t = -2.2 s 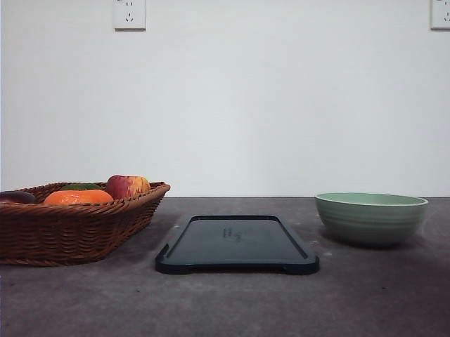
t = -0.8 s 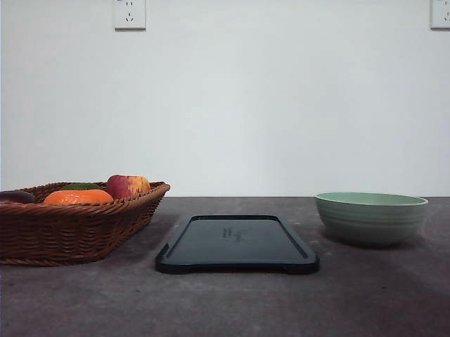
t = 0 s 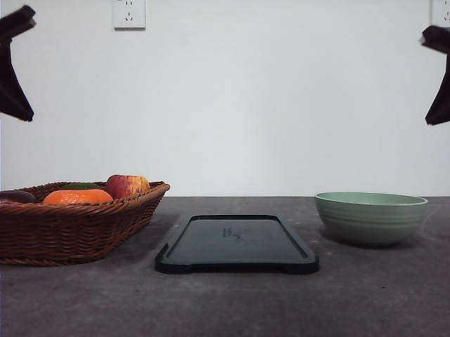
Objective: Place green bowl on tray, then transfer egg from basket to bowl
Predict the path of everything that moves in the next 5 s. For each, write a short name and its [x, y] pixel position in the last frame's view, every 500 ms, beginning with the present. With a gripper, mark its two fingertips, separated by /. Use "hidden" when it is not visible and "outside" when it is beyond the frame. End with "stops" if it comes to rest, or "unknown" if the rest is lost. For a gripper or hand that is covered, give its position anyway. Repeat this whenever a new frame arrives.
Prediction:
green bowl: [371, 218] [371, 218] [371, 218] [371, 218] [373, 218] [366, 193] [307, 151] [241, 176] [233, 208] [231, 214] [231, 214]
robot's left gripper: [34, 115]/[34, 115] [24, 121]/[48, 111] stops
robot's right gripper: [425, 123]/[426, 123] [409, 128]/[435, 136] [418, 106]/[440, 113] [412, 152]/[433, 157] [410, 208]/[423, 211] [419, 194]/[419, 194] [325, 129]/[325, 129] [271, 178]/[271, 178] [261, 204]/[271, 206] [258, 165]/[274, 169] [293, 125]/[310, 129]

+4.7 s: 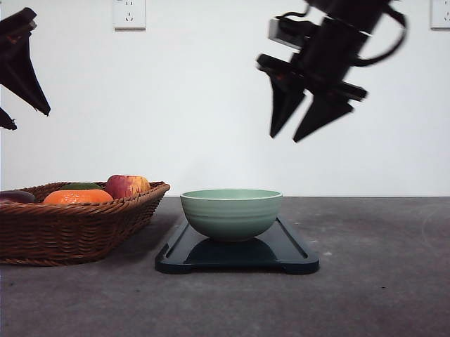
robot's left gripper: [22, 123]/[46, 113] [22, 123]/[46, 113] [28, 122]/[51, 112] [56, 141]/[86, 132] [64, 193]/[92, 189] [67, 210]/[96, 207] [65, 226]/[94, 223] [72, 226]/[87, 224] [71, 226]/[86, 224] [94, 152]/[108, 150] [174, 105]/[186, 100]
robot's right gripper: [269, 138]/[284, 142] [327, 127]/[343, 130] [373, 139]/[392, 142] [374, 138]/[392, 141] [372, 136]/[390, 138] stops

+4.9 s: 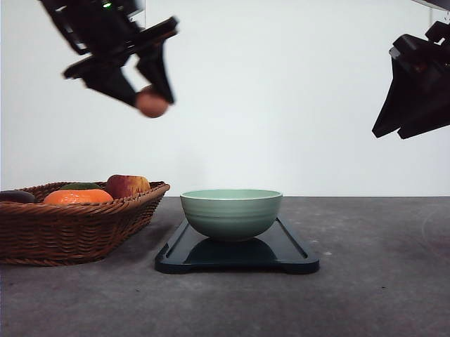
brown egg: [152, 102] [203, 138] [230, 181] [229, 207] hidden hidden hidden hidden hidden hidden hidden
robot's left gripper: [155, 110]/[168, 105] [228, 108]/[241, 102] [238, 190]/[252, 189] [238, 216]/[252, 215] [238, 217]/[266, 215] [236, 192]/[265, 188] [182, 134]/[210, 127] [73, 110]/[103, 101] [5, 139]/[39, 129] [20, 131]/[20, 131] [19, 131]/[19, 131]
robot's right gripper: [371, 134]/[389, 137] [371, 134]/[389, 137] [371, 134]/[389, 137] [371, 134]/[389, 137] [371, 134]/[389, 137] [371, 134]/[389, 137] [371, 134]/[389, 137] [371, 134]/[389, 137] [371, 135]/[389, 138] [383, 142]/[384, 142] [384, 142]/[384, 142]

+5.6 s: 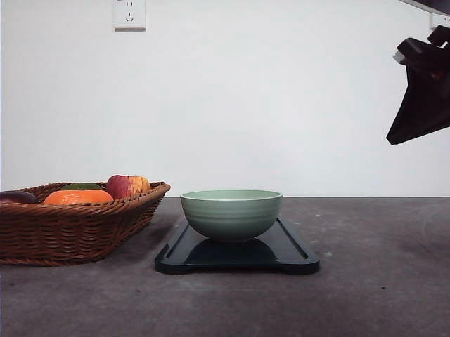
robot's right gripper: [383, 142]/[384, 142] [383, 142]/[384, 142] [378, 133]/[378, 133] [403, 130]/[404, 130] outside outside stops

